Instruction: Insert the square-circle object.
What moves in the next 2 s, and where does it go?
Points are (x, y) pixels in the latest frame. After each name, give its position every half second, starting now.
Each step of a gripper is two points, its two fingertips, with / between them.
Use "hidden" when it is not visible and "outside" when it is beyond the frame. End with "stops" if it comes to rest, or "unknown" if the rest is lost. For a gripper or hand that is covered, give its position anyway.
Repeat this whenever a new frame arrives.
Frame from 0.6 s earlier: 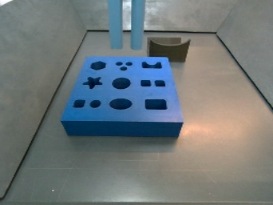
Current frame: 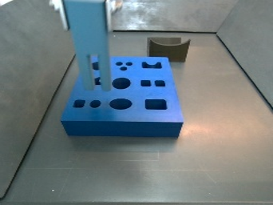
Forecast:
light blue two-pronged peg: (91, 42) (80, 54) (77, 62) (78, 70) (80, 82)
robot gripper: (67, 29)/(110, 31) (59, 45)/(98, 46) (56, 53)/(95, 55) (58, 61)/(97, 63) (61, 74)/(97, 76)

